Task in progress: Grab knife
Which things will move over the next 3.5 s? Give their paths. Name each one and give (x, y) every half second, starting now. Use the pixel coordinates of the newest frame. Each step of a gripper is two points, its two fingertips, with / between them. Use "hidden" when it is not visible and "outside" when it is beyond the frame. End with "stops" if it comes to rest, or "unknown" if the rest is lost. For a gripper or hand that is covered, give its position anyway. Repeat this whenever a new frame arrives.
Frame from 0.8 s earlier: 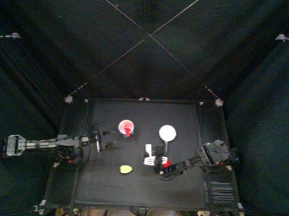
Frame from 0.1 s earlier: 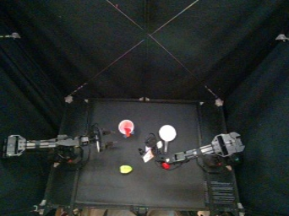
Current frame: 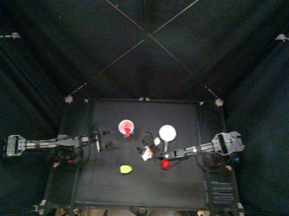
robot's left gripper: (115, 132)/(116, 142) (115, 133)/(116, 143) (119, 129)/(121, 139) (125, 130)/(126, 140) (127, 128)/(129, 138) (128, 129)/(129, 137) (129, 129)/(130, 135) (129, 129)/(130, 133)
robot's right gripper: (137, 148)/(144, 141) (136, 140)/(142, 132) (139, 139)/(145, 132) (143, 140)/(149, 132) stops

